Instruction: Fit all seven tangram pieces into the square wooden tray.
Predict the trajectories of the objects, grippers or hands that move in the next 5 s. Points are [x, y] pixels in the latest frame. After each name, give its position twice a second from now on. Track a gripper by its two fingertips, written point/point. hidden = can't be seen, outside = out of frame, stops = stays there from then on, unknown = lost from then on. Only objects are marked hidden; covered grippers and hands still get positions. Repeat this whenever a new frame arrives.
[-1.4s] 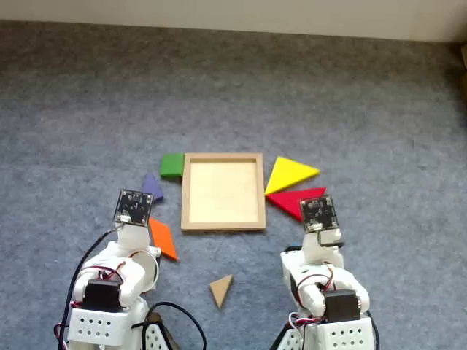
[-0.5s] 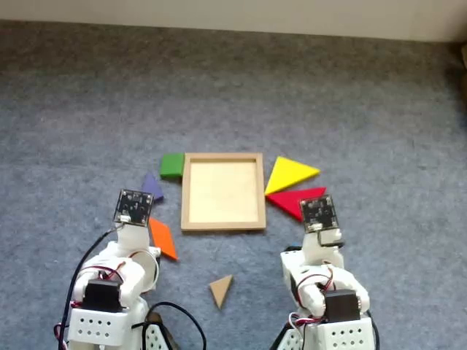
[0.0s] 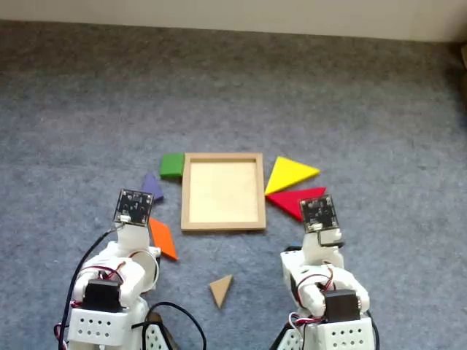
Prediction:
large red triangle: [298, 201] [298, 201] [298, 201] [298, 201] [298, 201] [298, 201] [298, 201] [309, 208] [321, 216] [330, 222] hidden
right gripper: [306, 260]/[312, 259] [315, 259]/[321, 259] [323, 258]/[329, 258] [327, 244]/[333, 243] [328, 220]/[334, 218] [300, 210]/[306, 207] [289, 204]/[294, 200] [302, 203]/[307, 200] [318, 204]/[323, 201] [324, 208]/[330, 205] [323, 220]/[329, 218]

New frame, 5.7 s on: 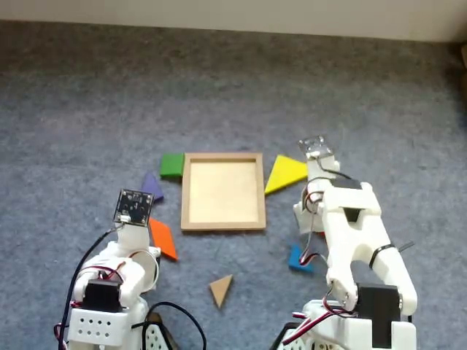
large red triangle: [333, 225] [335, 226] [336, 228] [328, 218] [320, 208] [318, 206] [318, 206] [318, 206] [318, 204] [325, 196] [325, 196]
right gripper: [320, 226]/[326, 224] [322, 228]/[329, 226] [325, 230]/[331, 227] [301, 211]/[307, 209] [276, 192]/[283, 190] [289, 199]/[296, 198] [304, 203]/[310, 203] [306, 205]/[313, 204] [307, 202]/[314, 202] [308, 190]/[319, 188] [303, 189]/[324, 187]

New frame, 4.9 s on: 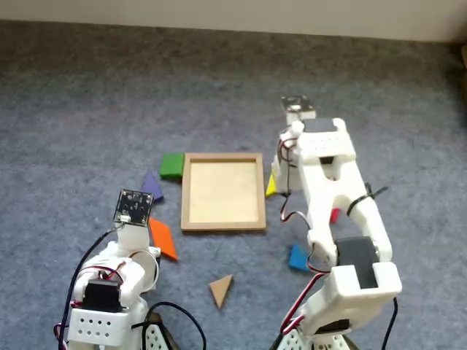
large red triangle: [325, 196] [328, 195] [331, 192] [332, 188] [330, 185] [327, 182] [299, 181] [263, 179] [243, 180] [245, 183] [245, 186]
right gripper: [301, 190]/[321, 187] [311, 188]/[336, 189] [318, 185]/[342, 188] [320, 181]/[342, 185] [318, 178]/[340, 181] [316, 174]/[338, 177] [288, 174]/[309, 175] [252, 174]/[274, 173] [231, 176]/[253, 173] [232, 179]/[255, 175] [229, 177]/[256, 172]

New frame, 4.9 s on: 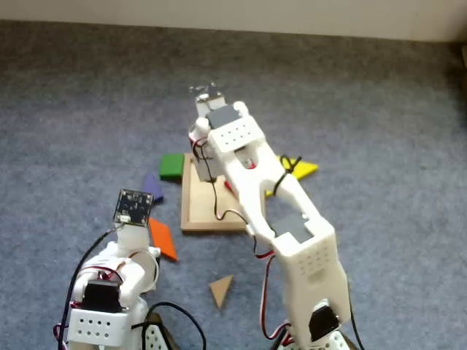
large yellow triangle: [286, 173] [286, 173] [286, 173] [286, 173] [286, 173] [286, 173] [286, 173] [286, 173] [286, 173] [288, 174] [292, 182]
right gripper: [228, 176]/[255, 171] [234, 180]/[257, 175] [238, 182]/[259, 177] [249, 175]/[271, 171] [287, 155]/[310, 162] [283, 152]/[308, 170] [281, 154]/[306, 176] [280, 157]/[305, 180] [280, 159]/[305, 181] [282, 161]/[303, 180] [285, 168]/[302, 185]

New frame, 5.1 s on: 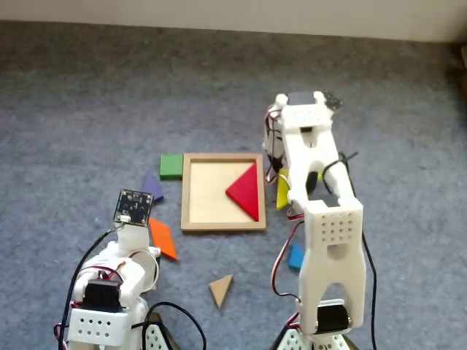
large yellow triangle: [293, 184] [279, 166] [261, 162] [240, 162] [222, 167] [222, 168] [221, 168] [220, 168] [224, 170] stops
right gripper: [285, 170]/[301, 186] [270, 162]/[290, 163] [252, 164]/[269, 156] [234, 170]/[245, 153] [218, 177]/[224, 157] [219, 178]/[226, 154] [220, 172]/[231, 150] [221, 160]/[240, 145] [233, 167]/[251, 154] [253, 140]/[272, 127] [271, 174]/[291, 162]

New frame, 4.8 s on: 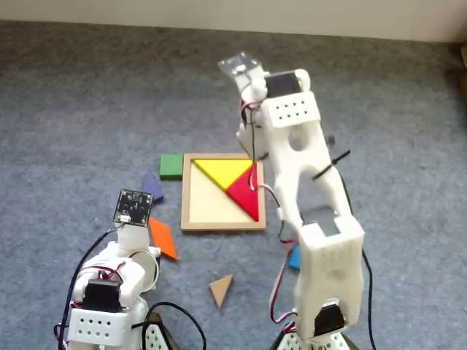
small blue triangle: [299, 260] [299, 260] hidden hidden hidden hidden hidden hidden hidden hidden [240, 210]
right gripper: [266, 152]/[286, 141] [281, 216]/[301, 204] [289, 262]/[309, 251] [290, 266]/[310, 254] [292, 267]/[311, 255] [293, 266]/[309, 256] [293, 266]/[306, 256] [293, 261]/[306, 252] [283, 250]/[296, 243] [259, 229]/[272, 226] [234, 208]/[247, 209]

